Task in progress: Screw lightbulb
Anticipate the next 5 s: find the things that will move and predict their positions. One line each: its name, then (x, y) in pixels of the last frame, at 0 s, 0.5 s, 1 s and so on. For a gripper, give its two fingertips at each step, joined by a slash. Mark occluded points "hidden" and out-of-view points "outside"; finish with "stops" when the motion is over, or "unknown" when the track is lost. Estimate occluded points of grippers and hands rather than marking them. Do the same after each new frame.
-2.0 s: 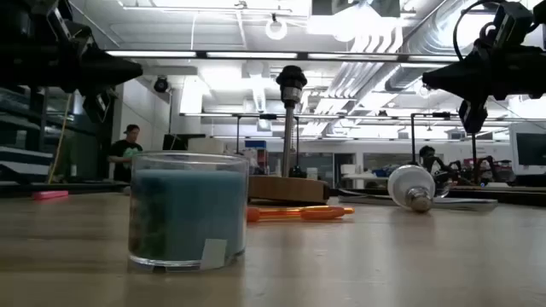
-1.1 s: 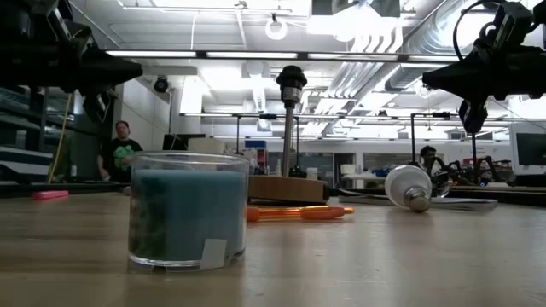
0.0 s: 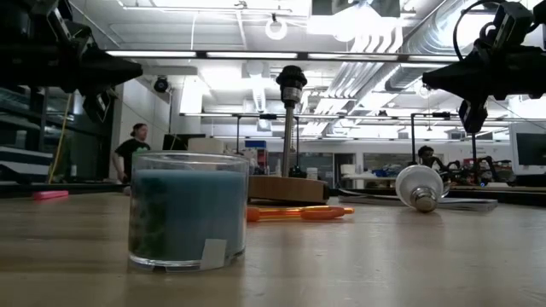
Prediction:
white light bulb: (420, 188) (407, 188) (409, 188) (412, 188) (414, 188) (405, 188) (414, 188) (417, 188) (405, 188) (410, 188) (411, 188)
robot's left gripper: (142, 71)/(142, 71) (142, 71)/(142, 71) (142, 72)/(142, 72) (142, 72)/(142, 72) (143, 45)/(143, 44) (149, 10)/(149, 7) (209, 76)/(214, 59) (233, 162)/(239, 156) (223, 202)/(223, 202) (153, 191)/(153, 191) (192, 154)/(193, 150)
robot's right gripper: (423, 81)/(423, 81) (423, 81)/(423, 81) outside (433, 2)/(427, 23) outside/(382, 12) (382, 21)/(395, 50) (417, 94)/(435, 111) (427, 70)/(445, 88) stops

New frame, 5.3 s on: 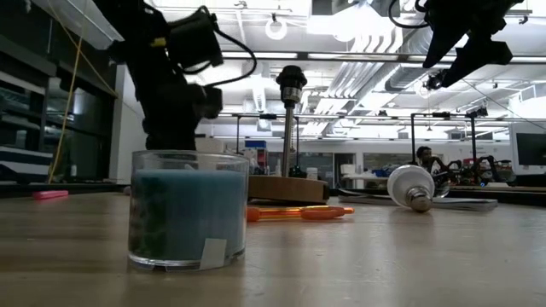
lamp with wooden base and black socket: (288, 143) (288, 143) (288, 143) (285, 145) (285, 145) (285, 145) (286, 145) (288, 146) (288, 147) (291, 147) (304, 147)
slim black tool: (239, 200) (238, 199) (185, 175) (109, 152) (116, 180) (119, 196) stops
robot's left gripper: (190, 183)/(196, 179) (198, 211)/(202, 213) (166, 211)/(166, 211) (133, 176)/(133, 176) (143, 161)/(143, 163) (219, 137)/(225, 132) (273, 161)/(278, 153) (280, 158)/(288, 157) (284, 168)/(295, 167) (288, 166)/(291, 165) (293, 161)/(294, 161)
robot's right gripper: (425, 71)/(442, 87) (422, 72)/(440, 87) (422, 72)/(440, 87) (422, 72)/(439, 87) (423, 71)/(443, 88) (413, 92)/(434, 107) (417, 73)/(436, 91) (415, 73)/(434, 91) (412, 73)/(430, 90) stops

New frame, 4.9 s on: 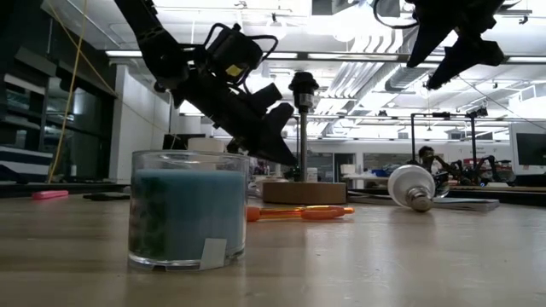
lamp with wooden base and black socket: (304, 147) (304, 147) (304, 147) (304, 147) (291, 144) (270, 140) (258, 137) stops
robot's left gripper: (293, 161)/(293, 161) (296, 162)/(302, 160) (300, 160)/(309, 159) (308, 169)/(318, 167) (308, 173)/(310, 173) (280, 173)/(282, 172) (266, 169)/(268, 168) (266, 166)/(270, 165) stops
robot's right gripper: (409, 71)/(428, 88) (409, 70)/(427, 88) (408, 71)/(427, 88) (407, 70)/(426, 88) (407, 70)/(425, 87) (401, 65)/(419, 84) (405, 112)/(437, 125) (408, 136)/(449, 146) (410, 142)/(456, 151) (386, 138)/(444, 154) (393, 162)/(455, 172)

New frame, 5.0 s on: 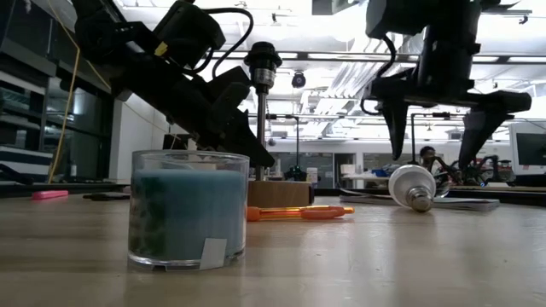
white light bulb: (413, 188) (411, 188) (410, 188) (412, 187) (411, 182) (349, 90) (303, 34) (271, 1) (259, 6) (263, 12) (254, 18)
robot's left gripper: (267, 166)/(271, 164) (266, 166)/(272, 163) (246, 154)/(251, 151) (235, 159)/(241, 156) (234, 142)/(240, 133) (218, 48)/(226, 30) (222, 15)/outside (220, 2)/outside outside (211, 3)/outside (212, 4)/outside
robot's right gripper: (393, 162)/(455, 172) (391, 163)/(451, 172) (387, 168)/(446, 176) (379, 200)/(436, 204) (387, 192)/(423, 195) (327, 87)/(348, 104) outside/(294, 18) outside/(263, 4) outside/(263, 11) (249, 5)/(267, 18) (239, 22)/(258, 34)

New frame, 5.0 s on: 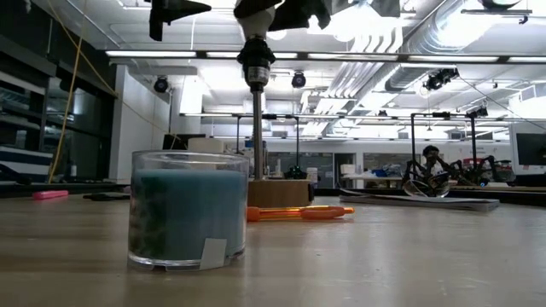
robot's left gripper: (212, 4)/outside (220, 10)/outside (234, 9)/outside outside outside outside outside outside outside outside outside
robot's right gripper: (239, 22)/(258, 34) (243, 21)/(263, 33) (243, 21)/(263, 33) (241, 19)/(261, 31) (241, 19)/(261, 28) (241, 18)/(261, 29) (241, 19)/(261, 29) (240, 18)/(260, 28) (238, 17)/(265, 30) outside/(274, 11) outside

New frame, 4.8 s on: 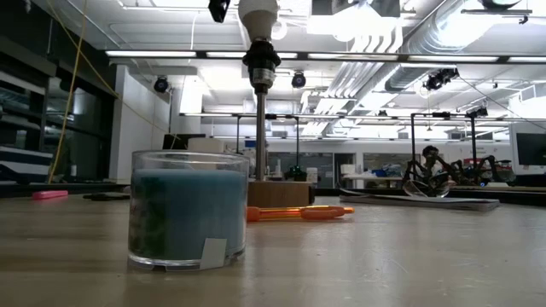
robot's right gripper: outside outside outside outside outside outside outside/(282, 13) outside/(271, 22) outside/(271, 24) outside/(274, 30) outside/(274, 29)

